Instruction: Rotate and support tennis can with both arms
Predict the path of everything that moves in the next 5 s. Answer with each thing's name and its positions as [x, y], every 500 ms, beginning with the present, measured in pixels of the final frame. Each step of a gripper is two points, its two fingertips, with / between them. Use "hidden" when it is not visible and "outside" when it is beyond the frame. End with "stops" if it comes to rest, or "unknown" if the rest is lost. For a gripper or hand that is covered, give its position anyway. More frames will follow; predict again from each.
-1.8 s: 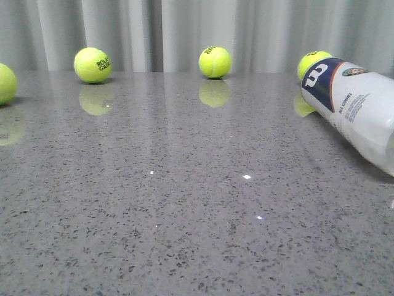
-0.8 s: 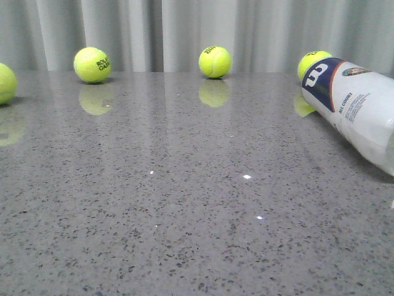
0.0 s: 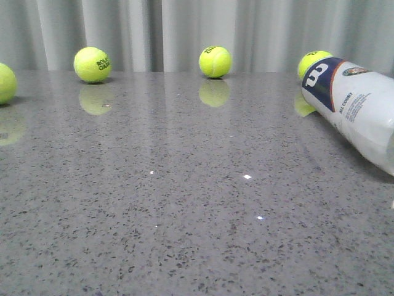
white and blue tennis can: [361, 110] [362, 110] [364, 108] [310, 69] [275, 78] [246, 100] [229, 114] [229, 116] [230, 119] [235, 132] [233, 127]
robot's right gripper: outside outside [386, 162]/outside [336, 120]/[375, 120] [283, 163]/[275, 136] [275, 183]/[267, 155] [276, 186]/[266, 152] [276, 183]/[266, 150] [284, 119]/[276, 85] [318, 55]/[321, 53] outside

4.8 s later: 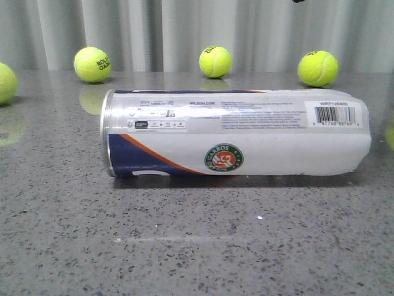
white and blue tennis can: [235, 133] [230, 120] [231, 122] [234, 130] [234, 131] [233, 127] [231, 122] [230, 120] [231, 122] [231, 122] [235, 120]
robot's left gripper: outside outside outside outside outside outside outside outside outside [116, 109]/[151, 71] [195, 126]/[227, 84]
robot's right gripper: [342, 33]/[342, 33] outside outside outside outside stops

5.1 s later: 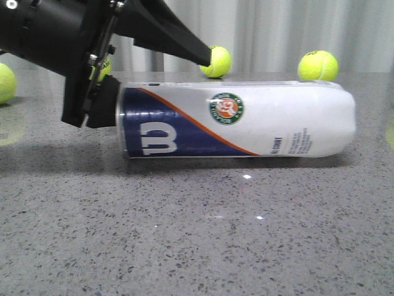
white and blue tennis can: [236, 120] [265, 109] [269, 86] [260, 36] [196, 5] [121, 0] [89, 11] [79, 34] [69, 46] [84, 41] [99, 39]
robot's left gripper: [211, 129]/[242, 84] [248, 102]/[269, 51] [261, 67]/[263, 62] outside outside outside outside outside outside outside outside

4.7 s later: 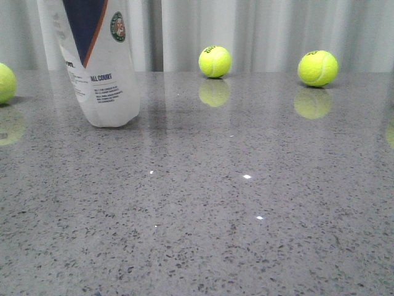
white and blue tennis can: [94, 39] [103, 38] [110, 38] stops

